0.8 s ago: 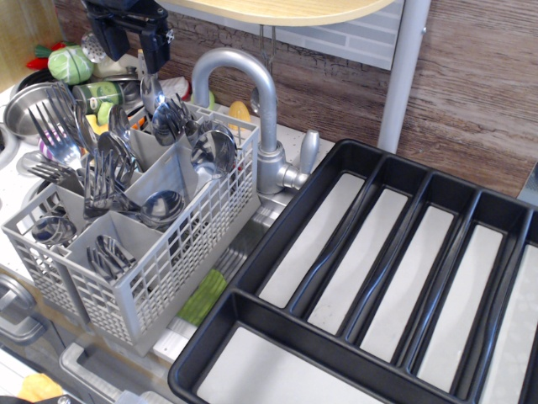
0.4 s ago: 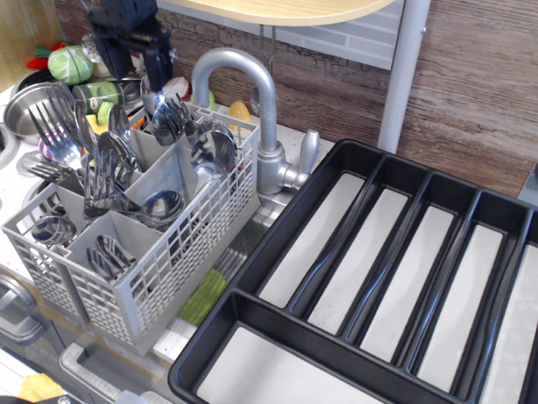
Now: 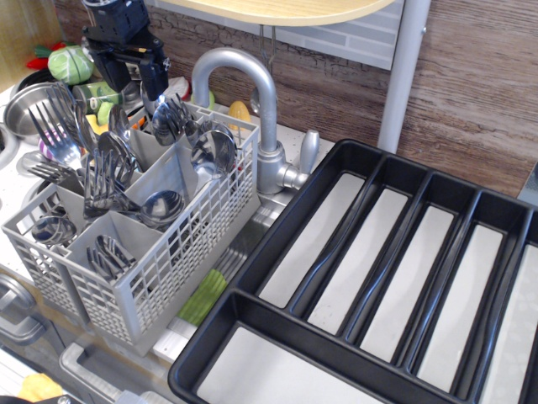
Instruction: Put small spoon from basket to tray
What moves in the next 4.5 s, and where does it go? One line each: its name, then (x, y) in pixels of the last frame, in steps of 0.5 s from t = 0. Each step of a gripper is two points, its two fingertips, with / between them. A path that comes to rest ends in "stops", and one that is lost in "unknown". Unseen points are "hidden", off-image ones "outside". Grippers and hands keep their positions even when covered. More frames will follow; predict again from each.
small metal spoon: (167, 129) (166, 130) (165, 130) (170, 103) (178, 60) (228, 48) (265, 73) (283, 137) (286, 160) (272, 205)
black robot gripper: (119, 91)/(156, 101) (129, 100)/(161, 110) (138, 110)/(153, 114) (143, 79)/(152, 79) (145, 22)/(156, 19) outside outside (245, 93)/(256, 95) (246, 120)/(256, 121) (234, 170)/(244, 172)

